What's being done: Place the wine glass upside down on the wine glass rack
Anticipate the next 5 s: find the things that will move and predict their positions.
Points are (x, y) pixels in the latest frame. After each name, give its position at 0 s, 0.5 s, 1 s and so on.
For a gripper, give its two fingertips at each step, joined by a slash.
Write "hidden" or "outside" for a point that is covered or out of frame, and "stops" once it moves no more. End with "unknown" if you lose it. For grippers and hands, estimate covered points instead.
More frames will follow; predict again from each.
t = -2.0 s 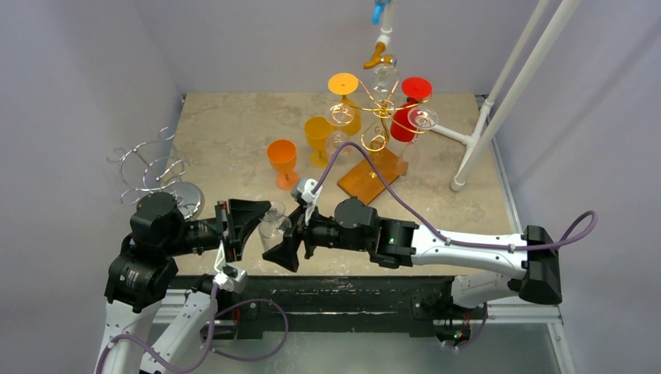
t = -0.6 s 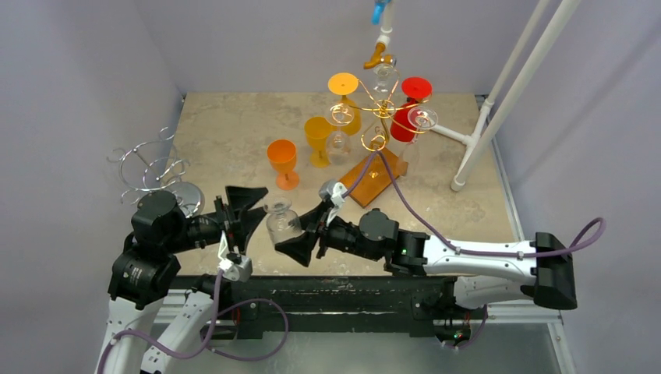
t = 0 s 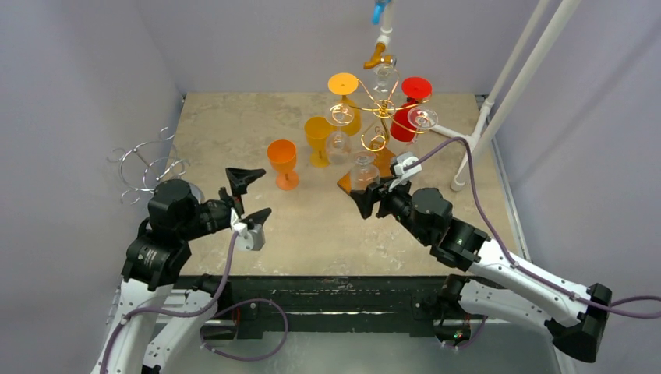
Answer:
clear wine glass: (364, 173) (376, 165) (379, 167) (386, 165) (391, 155) (389, 147) (385, 142) (377, 140) (373, 140) (372, 145) (375, 149)
robot's left gripper: (265, 171)/(272, 209) (264, 169)/(274, 207) (263, 174)/(272, 211) (263, 175)/(271, 213) (263, 176)/(272, 213) (260, 173)/(273, 208) (256, 172)/(271, 207) (252, 173)/(268, 206) stops
robot's right gripper: (353, 190)/(375, 179) (364, 183)/(385, 172) (368, 186)/(390, 174) (374, 184)/(396, 172) (379, 172)/(402, 163) (376, 165)/(398, 155) (374, 161)/(395, 150) (369, 161)/(389, 149) (363, 163)/(382, 148) (361, 168)/(379, 151) (364, 172)/(383, 155)

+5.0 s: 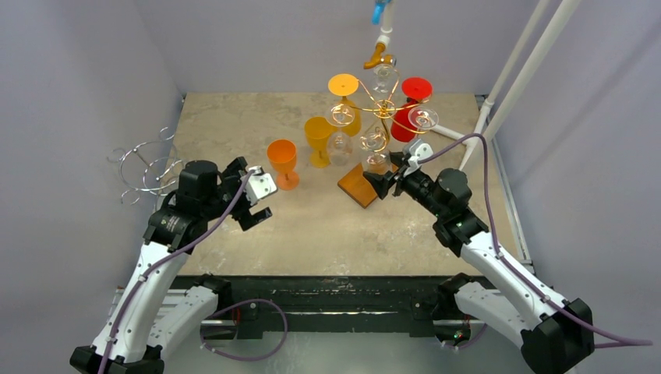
silver wire glass rack: (160, 179) (160, 179) (160, 179) (160, 179) (160, 179) (160, 179) (160, 179) (160, 179) (164, 180) (194, 177) (225, 173)
robot's left gripper: (251, 177)/(267, 209) (251, 177)/(268, 209) (252, 177)/(268, 209) (249, 169)/(267, 200) (221, 121)/(251, 149) (144, 125)/(183, 139) (145, 134)/(176, 144) (163, 154)/(181, 159) (186, 160)/(190, 161) (220, 161)/(223, 161) (248, 163)/(250, 164)
robot's right gripper: (365, 172)/(383, 155) (366, 171)/(386, 156) (369, 168)/(395, 153) (373, 173)/(399, 159) (364, 200)/(384, 186) (305, 252)/(329, 230) (310, 247)/(333, 231) (315, 245)/(336, 231) (312, 243)/(332, 231) (317, 238)/(337, 226) (328, 236)/(350, 225)

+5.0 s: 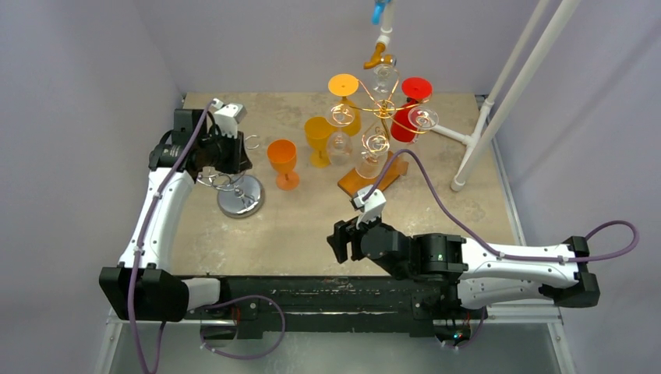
orange wine glass: (283, 163) (283, 163) (283, 163) (283, 163) (283, 163) (281, 162) (280, 163) (278, 166) (276, 183) (282, 188) (292, 198)
robot's left gripper: (248, 164)/(251, 165) (241, 148)/(262, 155) (223, 118)/(255, 133) (217, 117)/(250, 132) (216, 117)/(249, 132) (216, 118)/(249, 134) (216, 122)/(249, 137) (215, 121)/(248, 137) (215, 121)/(248, 137) (220, 124)/(252, 140) (230, 140)/(258, 158)
robot's right gripper: (328, 237)/(350, 225) (327, 220)/(352, 209) (292, 182)/(317, 172) (280, 167)/(305, 162) (280, 159)/(303, 156) (278, 156)/(299, 155) (276, 157)/(296, 157) (285, 162)/(294, 162) (294, 181)/(296, 181) (298, 191)/(298, 191) (322, 202)/(322, 202)

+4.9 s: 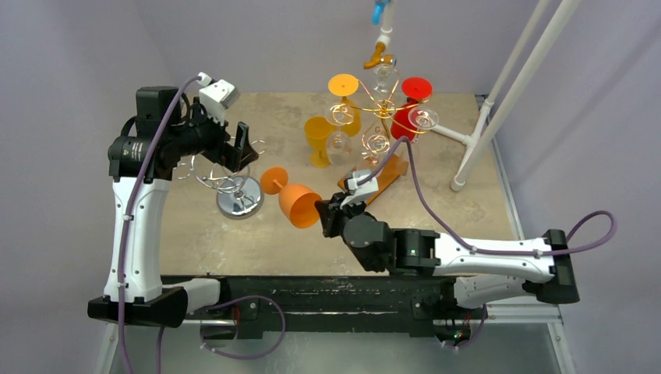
orange wine glass: (292, 198) (289, 194) (284, 191) (271, 200) (258, 213) (245, 225) (237, 223) (232, 216) (229, 209) (238, 201) (241, 198)
robot's left gripper: (230, 137)/(258, 155) (233, 167)/(256, 190) (240, 173)/(261, 194) (248, 180)/(249, 181) (221, 177)/(222, 179) (224, 187)/(224, 189) (225, 191)/(226, 193) (226, 181)/(226, 182) (222, 175)/(222, 177) (218, 173)/(212, 189) (211, 150)/(205, 178)
robot's right gripper: (318, 201)/(318, 201) (325, 197)/(325, 197) (315, 192)/(315, 192) (304, 203)/(306, 201) (288, 253)/(310, 223) (247, 263)/(269, 229) (259, 247)/(283, 219) (280, 234)/(305, 210) (284, 228)/(309, 206) (290, 224)/(315, 202) (298, 220)/(323, 200)

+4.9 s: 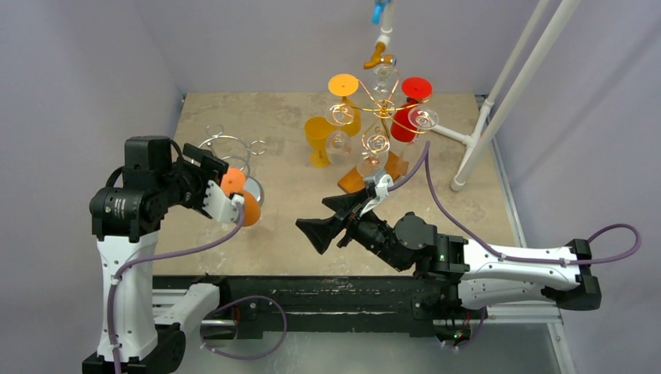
orange wine glass: (242, 198) (239, 198) (238, 198) (238, 198) (238, 198) (238, 198) (238, 198) (236, 197) (232, 194) stops
robot's left gripper: (211, 153)/(204, 181) (212, 120)/(223, 146) (209, 129)/(224, 144) (202, 138)/(225, 148) (212, 140)/(220, 143) (211, 139)/(217, 142) (206, 142)/(220, 146) (205, 149)/(217, 153) (206, 146)/(211, 147) (210, 146)/(218, 147) (212, 145)/(216, 145)
robot's right gripper: (298, 220)/(323, 199) (300, 221)/(326, 202) (293, 218)/(320, 201) (294, 210)/(321, 196) (304, 209)/(328, 197) (305, 210)/(327, 198) (312, 211)/(333, 200) (316, 209)/(336, 199) (318, 211)/(335, 203) stops

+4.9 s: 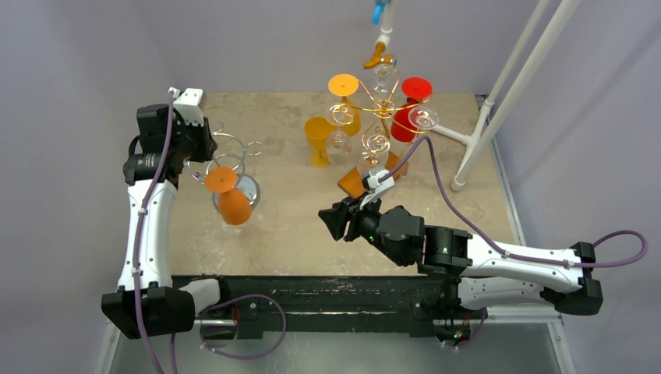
orange wine glass: (229, 196) (229, 198) (227, 197) (228, 197) (222, 192) (215, 186) stops
silver wire glass rack: (224, 169) (228, 169) (233, 169) (239, 170) (243, 168) stops
robot's left gripper: (212, 145)/(216, 145) (219, 146)/(222, 146) (225, 142)/(228, 143) (231, 142)/(234, 144) (237, 139)/(240, 141) (239, 140)/(241, 143) (237, 135)/(242, 152) (222, 108)/(242, 138) (202, 97)/(232, 121) (199, 95)/(230, 117) (198, 94)/(230, 116)
robot's right gripper: (320, 210)/(333, 204) (321, 212)/(333, 206) (322, 214)/(333, 209) (322, 214)/(332, 209) (322, 217)/(333, 212) (320, 219)/(331, 213) (301, 188)/(323, 179) (292, 156)/(313, 147) (288, 155)/(310, 143) (294, 198)/(320, 184) (307, 197)/(333, 190)

